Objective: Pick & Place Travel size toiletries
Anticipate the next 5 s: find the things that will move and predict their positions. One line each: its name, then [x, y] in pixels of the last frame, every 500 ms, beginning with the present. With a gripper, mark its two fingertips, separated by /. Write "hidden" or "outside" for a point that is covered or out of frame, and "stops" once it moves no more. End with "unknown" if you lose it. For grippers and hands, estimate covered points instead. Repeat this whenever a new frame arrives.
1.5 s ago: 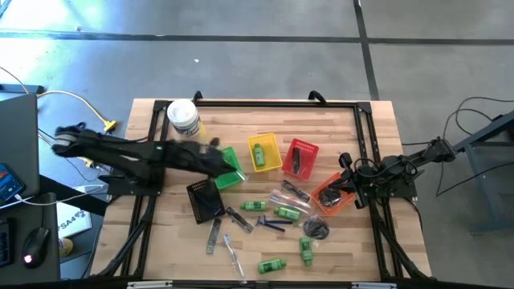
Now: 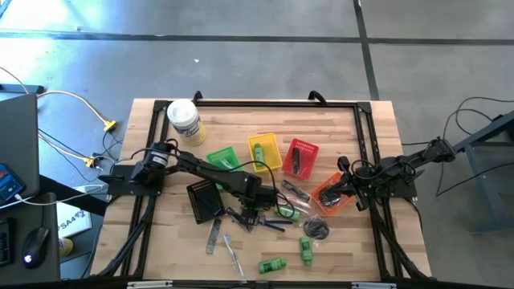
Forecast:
small green bottle: [253, 206] hidden hidden [234, 186] [212, 176] [205, 175] [201, 175] [200, 174] [200, 171] [199, 165] [208, 154]
robot's left gripper: [256, 199]/[254, 211] [258, 202]/[256, 208] [258, 199]/[255, 205] [234, 184]/[231, 190] [213, 173]/[211, 180] [209, 174]/[208, 180] [205, 173]/[204, 180] [204, 173]/[203, 180] [204, 173]/[203, 180] [205, 170]/[204, 176] [205, 151]/[206, 158]

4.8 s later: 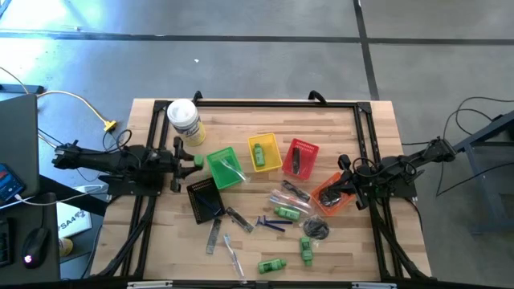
small green bottle: [198, 161] [223, 144] [248, 124] [263, 126] [269, 140] hidden hidden hidden hidden hidden [265, 157]
robot's left gripper: [203, 160]/[203, 166] [221, 140]/[222, 148] [248, 111]/[248, 118] [263, 120]/[260, 124] [271, 136]/[267, 139] [270, 146]/[265, 148] [270, 149]/[265, 151] [268, 151]/[263, 152] [268, 151]/[263, 152] [270, 145]/[260, 150] [266, 136]/[256, 141]

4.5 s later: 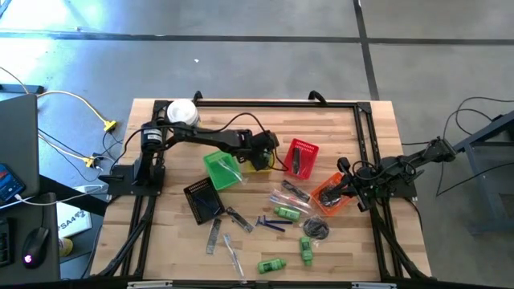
robot's left gripper: [270, 145]/[260, 150] [266, 136]/[256, 141] [227, 122]/[229, 139] [220, 156]/[220, 157] [212, 158]/[212, 158] [208, 161]/[208, 162] [209, 164]/[209, 164] [209, 166]/[209, 166] [209, 166]/[209, 166] [209, 167]/[209, 167] [208, 181]/[208, 181]
robot's right gripper: [330, 193]/[330, 193] [330, 193]/[330, 193] [329, 192]/[329, 192] [329, 190]/[328, 190] [328, 190]/[328, 190] [326, 188]/[326, 188] [325, 184]/[325, 184] [325, 184]/[325, 184] [323, 181]/[323, 181] [315, 181]/[315, 181] [316, 184]/[316, 184]

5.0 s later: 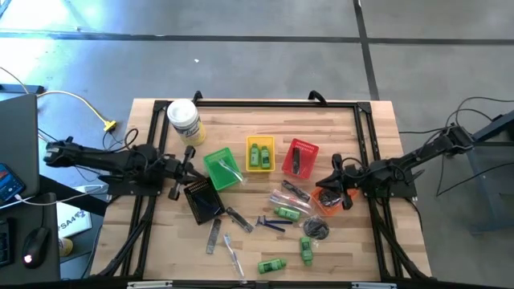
wrapped toothbrush: [234, 258] [234, 258] [234, 258] [234, 258] [234, 258] hidden hidden [221, 235] [213, 205] [205, 175] [202, 167]
robot's left gripper: [208, 181]/[208, 181] [232, 206]/[230, 210] [240, 243]/[230, 253] [242, 251]/[232, 261] [240, 254]/[230, 263] [239, 255]/[232, 261] [231, 257]/[229, 259] [232, 232]/[231, 233] [222, 180]/[221, 181] [208, 169]/[208, 170] [205, 168]/[205, 169]

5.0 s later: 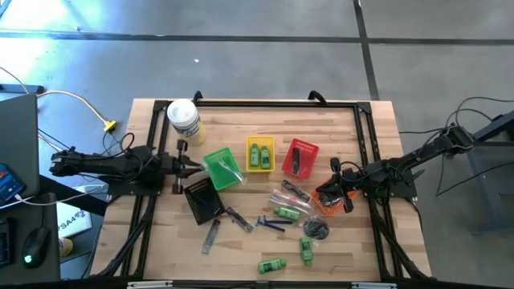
wrapped toothbrush: [202, 167] [203, 166] [204, 166] [204, 166] [204, 166] [204, 166] [204, 166] [204, 166] [206, 165] [222, 165] [231, 164]
robot's left gripper: [205, 168]/[205, 169] [206, 169]/[206, 170] [206, 168]/[206, 169] [206, 169]/[206, 169] [206, 169]/[206, 170] [206, 169]/[206, 170] [206, 169]/[206, 170] [206, 169]/[206, 170] [207, 165]/[207, 166] [223, 163]/[223, 164] [235, 167]/[235, 168]

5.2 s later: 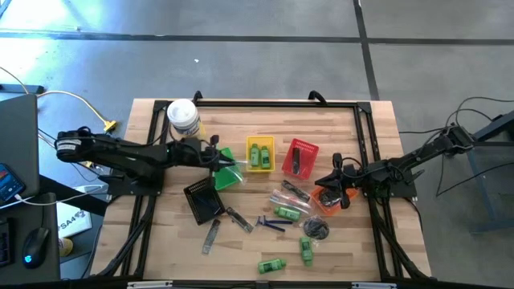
robot's left gripper: [236, 163]/[236, 164] [232, 162]/[231, 163] [229, 165]/[229, 166] [228, 166]/[228, 167] [228, 165]/[227, 167] [230, 160]/[229, 168] [231, 174]/[229, 179] [221, 173]/[221, 173] stops
robot's right gripper: [315, 183]/[315, 183] [315, 185]/[315, 184] [315, 184]/[315, 184] [315, 184]/[315, 184] [315, 184]/[315, 184] [315, 184]/[315, 184] [315, 185]/[315, 185] [314, 190]/[314, 190] [304, 202]/[304, 202] [280, 226]/[280, 226] [279, 229]/[277, 224]

